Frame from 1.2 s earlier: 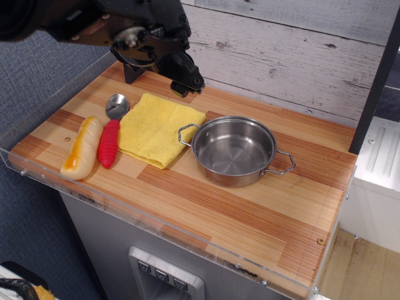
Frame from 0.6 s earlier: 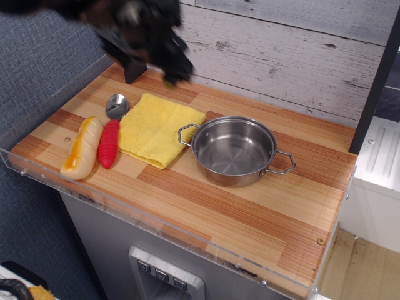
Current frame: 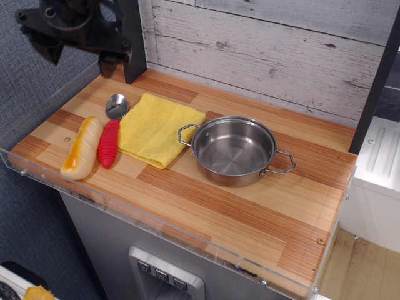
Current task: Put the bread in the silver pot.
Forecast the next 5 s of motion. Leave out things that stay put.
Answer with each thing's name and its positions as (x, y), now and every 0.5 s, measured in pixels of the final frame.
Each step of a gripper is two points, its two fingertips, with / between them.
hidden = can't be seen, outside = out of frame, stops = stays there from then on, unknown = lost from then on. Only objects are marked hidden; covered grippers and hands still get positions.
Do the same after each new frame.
toy bread loaf: (83, 148) (83, 148) (83, 148) (83, 148) (83, 148) (83, 148) (83, 148) (79, 146) (73, 143) (72, 103) (100, 54)
black robot gripper: (54, 62)/(107, 75) (30, 105)/(86, 119) (7, 122)/(66, 139) (28, 140)/(81, 143) (31, 142)/(81, 144) (35, 153)/(84, 155) (46, 167)/(92, 171) (51, 166)/(90, 171) (50, 162)/(84, 168) (53, 122)/(83, 130) (85, 77)/(111, 88)

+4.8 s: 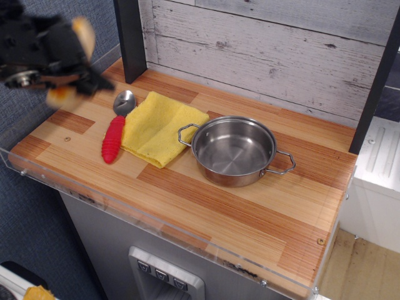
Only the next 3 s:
toy bread loaf: (72, 63) (135, 50) (169, 74) (203, 98) (224, 111) (239, 128) (236, 129)
black robot gripper: (57, 82)/(84, 92) (119, 77)/(145, 88) (151, 97)/(173, 109) (183, 117)/(202, 130) (201, 127)/(220, 143) (214, 140)/(231, 157) (211, 140)/(229, 158)

